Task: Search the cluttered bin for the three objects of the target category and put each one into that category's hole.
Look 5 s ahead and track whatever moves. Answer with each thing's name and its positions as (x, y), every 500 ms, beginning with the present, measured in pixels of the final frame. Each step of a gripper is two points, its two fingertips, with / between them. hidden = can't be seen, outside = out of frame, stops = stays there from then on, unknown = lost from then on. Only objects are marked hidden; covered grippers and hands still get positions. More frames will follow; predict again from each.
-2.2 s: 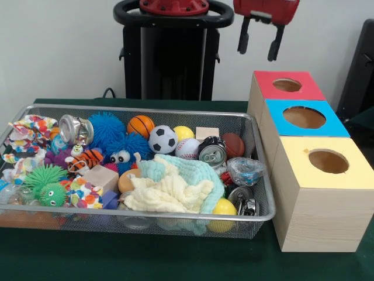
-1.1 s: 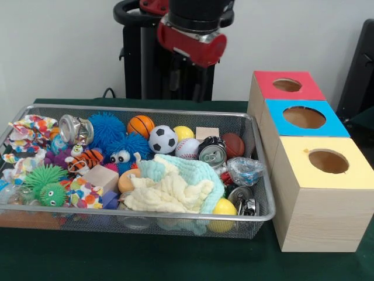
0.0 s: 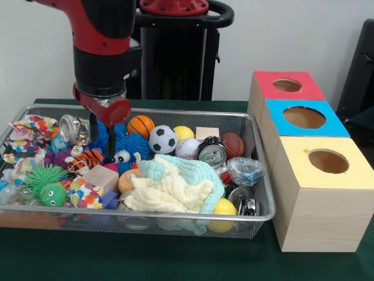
orange striped plush tiger: (85, 162) (85, 162) (85, 162) (85, 162) (85, 162) (85, 162) (85, 163) (88, 162) (95, 161) (96, 163) (98, 163)
gripper: (105, 151)/(92, 139) (121, 161)/(105, 151) (127, 164)/(111, 154) (119, 162)/(103, 152) (105, 157)/(89, 148) (97, 156)/(81, 146) (92, 156)/(76, 147) (100, 162)/(84, 154) (108, 168)/(92, 160) (107, 168)/(95, 163) (100, 165)/(100, 165)

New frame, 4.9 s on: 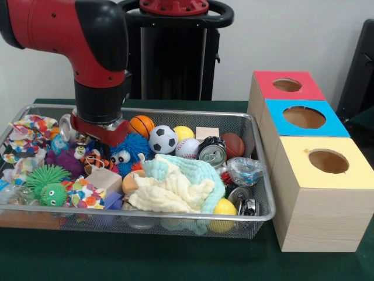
orange striped plush tiger: (98, 163) (97, 163) (91, 151) (95, 135) (129, 113) (192, 97) (249, 85) (266, 72) (259, 55) (268, 44) (276, 51)
gripper: (100, 165)/(100, 165) (99, 165)/(99, 165) (93, 151)/(93, 151) (95, 139)/(94, 139) (126, 115)/(126, 115) (190, 99)/(190, 99) (253, 86)/(253, 86) (263, 73)/(263, 73) (254, 54)/(254, 54) (264, 42)/(264, 42) (272, 52)/(272, 52)

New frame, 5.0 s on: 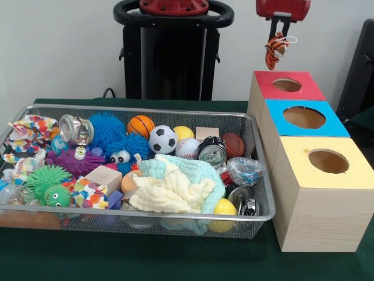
orange striped plush tiger: (276, 50) (273, 61) (279, 64) (284, 68) (283, 78) (286, 78) (287, 78) (289, 78) stops
gripper: (272, 52)/(272, 52) (268, 62)/(268, 62) (274, 64)/(274, 64) (284, 69)/(284, 69) (280, 81)/(280, 81) (282, 81)/(282, 81) (286, 81)/(286, 81) (287, 80)/(287, 80) (288, 78)/(288, 78) (287, 78)/(287, 78) (297, 79)/(278, 76)

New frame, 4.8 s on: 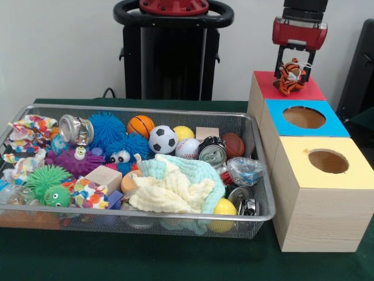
gripper: (296, 79)/(279, 76) (297, 79)/(278, 76) (295, 74)/(276, 71) (293, 52)/(274, 48) (295, 46)/(276, 43) (297, 44)/(278, 41) (295, 45)/(287, 44) (288, 45)/(288, 45) (276, 58)/(276, 58) (273, 71)/(273, 71) (277, 69)/(277, 69)

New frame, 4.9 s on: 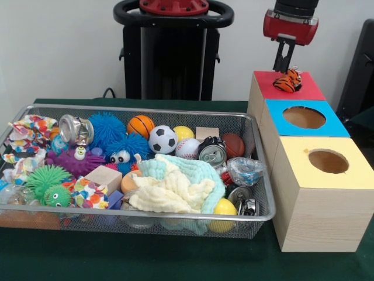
gripper: (276, 69)/(276, 69) (277, 69)/(277, 69) (281, 69)/(281, 69) (285, 71)/(285, 71) (282, 76)/(282, 76) (277, 91)/(277, 91) (273, 99)/(273, 99) (280, 97)/(280, 97) (289, 84)/(289, 84) (292, 73)/(292, 73) (275, 70)/(275, 70)

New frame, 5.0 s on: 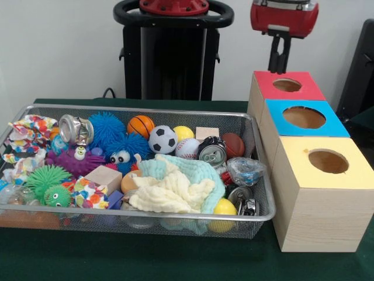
gripper: (275, 70)/(275, 70) (240, 78)/(240, 78) (212, 98)/(212, 98) (206, 106)/(206, 106) (215, 111)/(215, 111) (229, 115)/(216, 114) (237, 119)/(214, 117) (237, 123)/(213, 121) (225, 133)/(201, 130) (217, 142)/(192, 139) (210, 158)/(184, 155)

